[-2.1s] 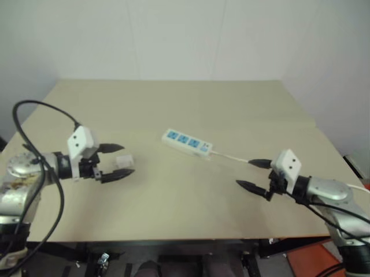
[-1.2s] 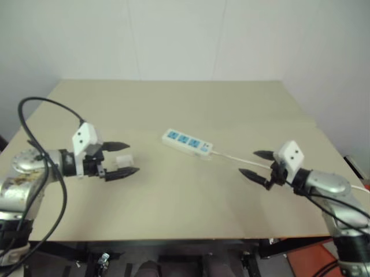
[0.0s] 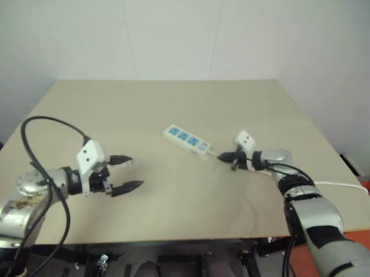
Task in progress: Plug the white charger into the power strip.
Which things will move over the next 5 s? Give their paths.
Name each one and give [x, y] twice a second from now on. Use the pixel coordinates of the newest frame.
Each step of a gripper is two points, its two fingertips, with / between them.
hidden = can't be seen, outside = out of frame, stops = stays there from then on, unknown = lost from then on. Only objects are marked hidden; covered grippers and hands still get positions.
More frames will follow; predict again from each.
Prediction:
white power strip with blue sockets: [187, 140] [205, 165] [207, 167] [208, 168] [208, 168] [208, 168] [206, 173] [180, 194] [162, 199] [160, 195] [160, 195]
left gripper: [133, 159]/[144, 182] [152, 152]/[160, 174] [155, 154]/[161, 176] [156, 154]/[161, 176] [154, 152]/[160, 176] [153, 152]/[159, 176] [153, 143]/[159, 167] [153, 120]/[154, 144] [141, 131]/[141, 151] [127, 148]/[128, 166] [127, 154]/[128, 171]
right gripper: [219, 155]/[217, 158] [240, 184]/[238, 188] [249, 169]/[236, 183] [241, 166]/[227, 181] [230, 169]/[215, 184] [227, 171]/[213, 185] [228, 174]/[215, 190] [202, 183]/[199, 206] [184, 184]/[184, 209] [182, 184]/[180, 207] [182, 184]/[180, 207]

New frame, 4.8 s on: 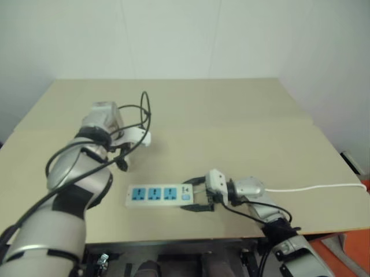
white charger: [121, 162] [121, 162] hidden [158, 105] [165, 151] [168, 174] [170, 179] [171, 182] [171, 184] [171, 185] [171, 187]
left gripper: [125, 154]/[126, 171] [128, 155]/[130, 170] [130, 157]/[131, 166] [169, 89]/[171, 99] [171, 137]/[171, 145] [174, 162]/[174, 171] [177, 168]/[176, 176] [179, 171]/[178, 179] [178, 173]/[177, 182] [179, 175]/[177, 184] [179, 177]/[178, 186]

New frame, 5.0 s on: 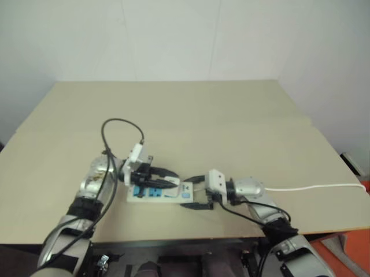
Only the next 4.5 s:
left gripper: [179, 177]/[178, 186] [177, 177]/[177, 187] [179, 179]/[178, 190] [180, 180]/[179, 190] [179, 181]/[178, 192] [175, 179]/[173, 197] [171, 178]/[169, 202] [141, 171]/[139, 198] [123, 181]/[122, 211] [122, 174]/[122, 203]
right gripper: [182, 181]/[179, 205] [182, 181]/[179, 205] [183, 182]/[180, 205] [186, 182]/[182, 204] [186, 182]/[182, 205] [185, 183]/[181, 205] [184, 183]/[181, 206] [186, 182]/[184, 206] [231, 182]/[231, 211] [257, 181]/[253, 210]

